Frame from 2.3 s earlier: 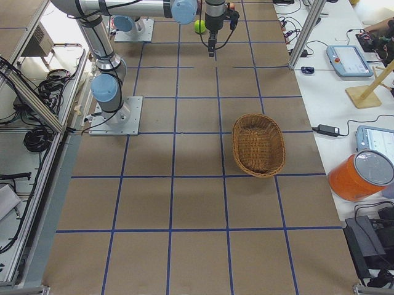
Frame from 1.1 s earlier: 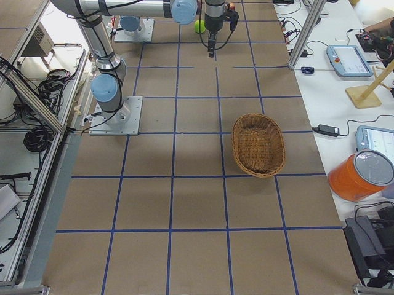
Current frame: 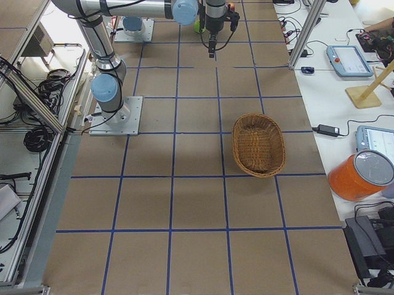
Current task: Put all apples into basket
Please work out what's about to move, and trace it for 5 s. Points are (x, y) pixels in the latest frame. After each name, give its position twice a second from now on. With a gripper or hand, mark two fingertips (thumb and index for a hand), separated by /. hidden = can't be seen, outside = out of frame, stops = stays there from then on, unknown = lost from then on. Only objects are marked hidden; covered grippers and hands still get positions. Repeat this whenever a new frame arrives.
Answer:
green apple: (200, 26) (210, 33) (217, 44) (216, 63) (216, 63) (216, 63) (216, 63) (216, 62) (217, 62) (224, 68) (234, 77)
dark purple apple: hidden hidden hidden hidden hidden hidden (196, 7) (196, 7) (196, 7) (201, 13) (209, 21)
robot's left gripper: (200, 24)/(201, 31) (209, 24)/(212, 31) (216, 42)/(224, 49) (212, 56)/(221, 63) (219, 38)/(226, 46) (222, 3)/(223, 11) outside outside/(198, 4) (197, 8)/(193, 13) (200, 7)/(198, 11) (213, 2)/(214, 7)
robot's right gripper: (214, 45)/(212, 57) (213, 45)/(211, 58) (214, 45)/(212, 58) (216, 46)/(213, 58) (217, 56)/(215, 68) (219, 55)/(217, 66) (218, 52)/(216, 62) (218, 52)/(215, 62) (218, 55)/(216, 65) (217, 58)/(214, 68) (222, 56)/(220, 65)

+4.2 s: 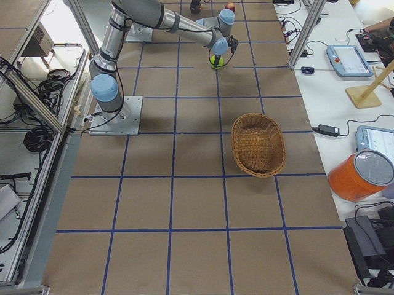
green apple: (217, 61) (227, 71) (238, 80) (249, 92) (260, 129) (259, 149) (259, 154) (259, 157) stops
dark purple apple: (196, 7) (203, 16) (211, 24) (218, 34) (219, 59) stops
robot's left gripper: (197, 8)/(193, 13) (205, 4)/(203, 8) (215, 7)/(217, 12) (216, 37)/(222, 42) (215, 59)/(222, 64) (215, 49)/(224, 55) (225, 10)/(230, 17) outside/(234, 4) (232, 4)/(231, 10) (229, 10)/(228, 15) (224, 6)/(225, 10)
robot's right gripper: (217, 56)/(215, 67) (217, 58)/(215, 67) (229, 61)/(226, 70) (249, 87)/(248, 98) (259, 123)/(261, 136) (259, 145)/(261, 158) (257, 150)/(259, 165) (254, 111)/(259, 126) (241, 64)/(248, 76) (226, 48)/(233, 58) (217, 50)/(224, 60)

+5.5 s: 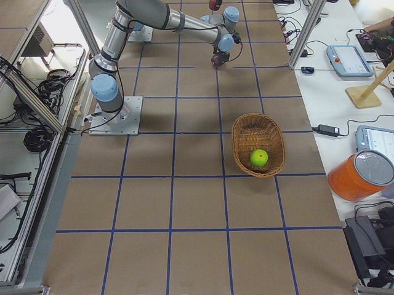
dark purple apple: (219, 60) (229, 71) (239, 82) (248, 96) (252, 122) (254, 139) (254, 141) stops
red-yellow apple: (214, 4) hidden hidden hidden hidden (215, 65) hidden hidden hidden (215, 65) (215, 65)
robot's left gripper: (212, 6)/(215, 11) (206, 17)/(211, 21) (210, 40)/(216, 45) (211, 61)/(217, 65) (217, 50)/(224, 55) (213, 18)/(217, 26) outside outside outside stops
robot's right gripper: (214, 54)/(221, 64) (219, 56)/(225, 64) (234, 63)/(239, 71) (252, 94)/(256, 104) (255, 122)/(260, 133) (255, 136)/(259, 148) (254, 131)/(259, 146) (245, 94)/(251, 107) (231, 62)/(234, 75) (223, 53)/(225, 64) (223, 54)/(222, 66)

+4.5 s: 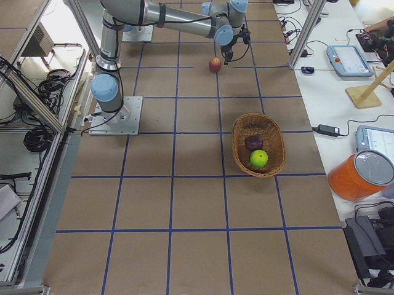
red-yellow apple: (215, 65) (215, 65) (215, 65) (215, 64) (219, 63) (226, 72) (239, 95) (246, 109) (250, 120) (253, 126) (254, 128)
robot's right gripper: (223, 53)/(225, 64) (223, 54)/(222, 65) (220, 56)/(217, 67) (214, 59)/(211, 69) (214, 62)/(213, 70) (225, 63)/(224, 71) (238, 89)/(237, 99) (246, 111)/(248, 122) (250, 119)/(251, 130) (250, 120)/(251, 133) (251, 104)/(253, 117)

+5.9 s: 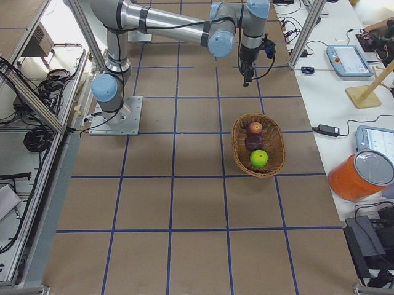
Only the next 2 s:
human hand: (367, 31)/(363, 31) (367, 31)/(363, 31) (367, 31)/(363, 31) (364, 27)/(361, 24) (363, 23)/(360, 20)
robot's right gripper: (242, 72)/(245, 85) (230, 54)/(232, 66) (216, 45)/(217, 58) (206, 43)/(207, 55) (208, 42)/(210, 54)

